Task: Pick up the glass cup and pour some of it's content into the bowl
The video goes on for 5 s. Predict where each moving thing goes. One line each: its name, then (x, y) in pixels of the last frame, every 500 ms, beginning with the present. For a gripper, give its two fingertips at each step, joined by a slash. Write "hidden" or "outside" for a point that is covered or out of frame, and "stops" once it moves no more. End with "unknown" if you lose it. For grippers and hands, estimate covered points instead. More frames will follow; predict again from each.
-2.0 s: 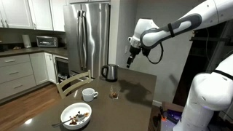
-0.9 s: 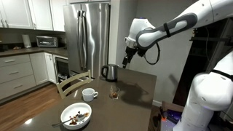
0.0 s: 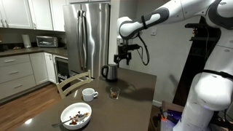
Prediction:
gripper: (127, 65)/(119, 67) (130, 69)/(120, 68) (132, 73)/(122, 71) (131, 77)/(120, 74) (129, 81)/(120, 79) (129, 83)/(121, 79) (123, 83)/(117, 79) (123, 83)/(117, 80) (127, 84)/(120, 82) (126, 84)/(119, 80) (125, 86)/(119, 81)

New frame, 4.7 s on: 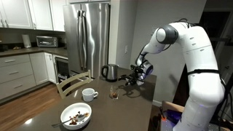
gripper: (125, 85)/(119, 80) (124, 87)/(118, 83) (121, 90)/(114, 85) (120, 92)/(113, 87) (119, 93)/(112, 88) (118, 94)/(111, 89) (118, 94)/(111, 89) (116, 94)/(110, 90) (116, 94)/(110, 90) (115, 94)/(109, 90) (114, 92)/(108, 88)

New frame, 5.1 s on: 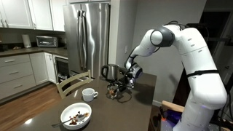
clear glass cup: (113, 92) (112, 89) (110, 88) (106, 87) (102, 87) (99, 87) (95, 88) (94, 89) (94, 90) (93, 91) (92, 92)
gripper: (114, 92)/(108, 88) (114, 91)/(108, 87) (112, 90)/(105, 86) (106, 90)/(100, 85) (102, 91)/(95, 86) (101, 91)/(94, 86) (97, 94)/(89, 88) (96, 92)/(87, 86) (96, 95)/(87, 87) (95, 99)/(86, 91) (95, 100)/(85, 92)

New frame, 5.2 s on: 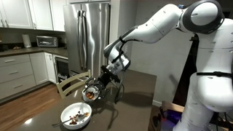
clear glass cup: (91, 93) (88, 97) (86, 99) (80, 103) (79, 104) (79, 103) (78, 103) (77, 107) (77, 107) (76, 104) (75, 102)
gripper: (94, 101)/(84, 93) (91, 106)/(81, 98) (88, 108)/(78, 100) (83, 111)/(72, 104) (80, 113)/(69, 105) (81, 112)/(71, 104) (80, 110)/(70, 103) (79, 115)/(69, 108) (78, 115)/(69, 109) (76, 110)/(68, 104) (75, 108)/(67, 103)

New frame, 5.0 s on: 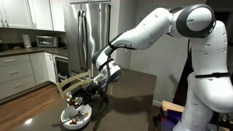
clear glass cup: (75, 102) (74, 102) (74, 103) (74, 104) (73, 104) (71, 102) (71, 101) (72, 100) (73, 100) (75, 99) (78, 97)
gripper: (75, 108)/(67, 103) (74, 107)/(67, 102) (74, 108)/(67, 103) (75, 109)/(68, 105) (74, 110)/(67, 107) (72, 110)/(66, 108) (73, 107)/(68, 106) (75, 108)/(69, 106) (77, 109)/(70, 105) (77, 106)/(71, 102) (80, 104)/(72, 100)

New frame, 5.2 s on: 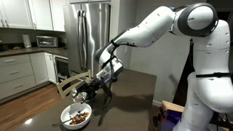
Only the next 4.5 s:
clear glass cup: (79, 96) (79, 95) (81, 94) (85, 90) (87, 88) (90, 85) (91, 83) (93, 82) (95, 81) (97, 80)
gripper: (80, 103)/(73, 98) (80, 102)/(73, 97) (82, 101)/(74, 95) (85, 97)/(78, 90) (88, 93)/(81, 86) (90, 91)/(84, 84) (90, 89)/(84, 82) (92, 89)/(86, 81) (95, 87)/(89, 80) (97, 87)/(91, 79)

